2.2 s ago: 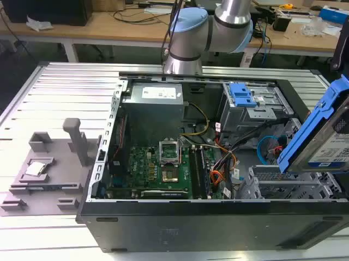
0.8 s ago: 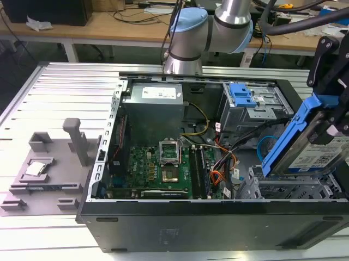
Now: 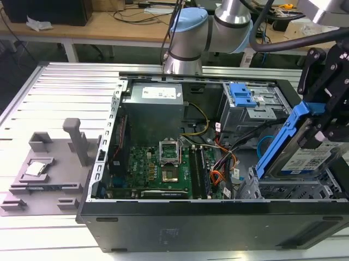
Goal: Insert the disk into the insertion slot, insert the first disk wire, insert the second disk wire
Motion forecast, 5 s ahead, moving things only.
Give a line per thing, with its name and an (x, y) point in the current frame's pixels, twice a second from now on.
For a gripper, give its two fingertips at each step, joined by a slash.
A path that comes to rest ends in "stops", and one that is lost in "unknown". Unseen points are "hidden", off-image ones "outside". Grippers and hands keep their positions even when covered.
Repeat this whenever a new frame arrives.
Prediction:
hard disk in blue caddy: (312, 143) (308, 145) (305, 149) (301, 154) (297, 159) (291, 166) (282, 176) (282, 176) (279, 180) (273, 191) (273, 191)
gripper: (295, 129)/(304, 143) (293, 131)/(301, 145) (290, 135)/(297, 150) (286, 141)/(293, 155) (283, 145)/(289, 160) (282, 147)/(288, 161) (281, 145)/(289, 163) (281, 145)/(289, 163) (283, 141)/(292, 160) (284, 148)/(287, 154) (285, 154)/(285, 154)

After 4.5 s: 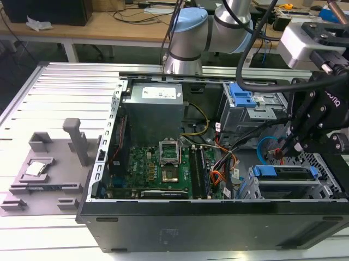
gripper: (284, 148)/(287, 154) (285, 154)/(285, 154) (293, 155)/(293, 155) (295, 155)/(295, 155) (295, 155)/(295, 155) (294, 154)/(295, 157) (292, 150)/(297, 161) (293, 147)/(298, 157) (288, 142)/(293, 151) (285, 143)/(289, 153) (285, 144)/(289, 153)

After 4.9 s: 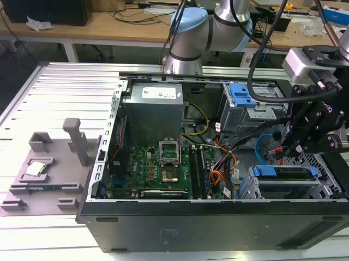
red and orange power cable: (279, 154) (279, 154) (278, 154) (280, 156) (282, 157) (284, 159) stops
gripper: (285, 144)/(289, 153) (286, 146)/(288, 151) (286, 148)/(288, 151) (291, 157)/(292, 160) (293, 161)/(294, 164) (295, 162)/(296, 165) (295, 164)/(297, 167) (295, 164)/(296, 168) (298, 158)/(301, 165) (306, 149)/(306, 149) (308, 146)/(308, 146)

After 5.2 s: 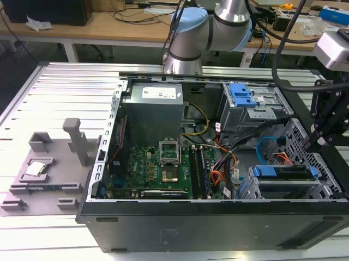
gripper: (308, 146)/(308, 146) (306, 143)/(310, 149) (297, 134)/(300, 141) (284, 134)/(287, 140) (278, 136)/(281, 142) (276, 138)/(281, 144) (277, 139)/(280, 143) (278, 140)/(280, 142) (278, 141)/(280, 144) (280, 148)/(282, 150) (281, 154)/(283, 157)

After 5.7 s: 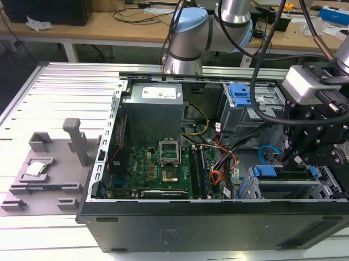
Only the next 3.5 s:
gripper: (284, 160)/(286, 163) (285, 161)/(287, 164) (286, 162)/(287, 165) (286, 162)/(287, 165) (287, 163)/(288, 166) (286, 165)/(288, 168) (286, 166)/(287, 169) (290, 156)/(294, 163)

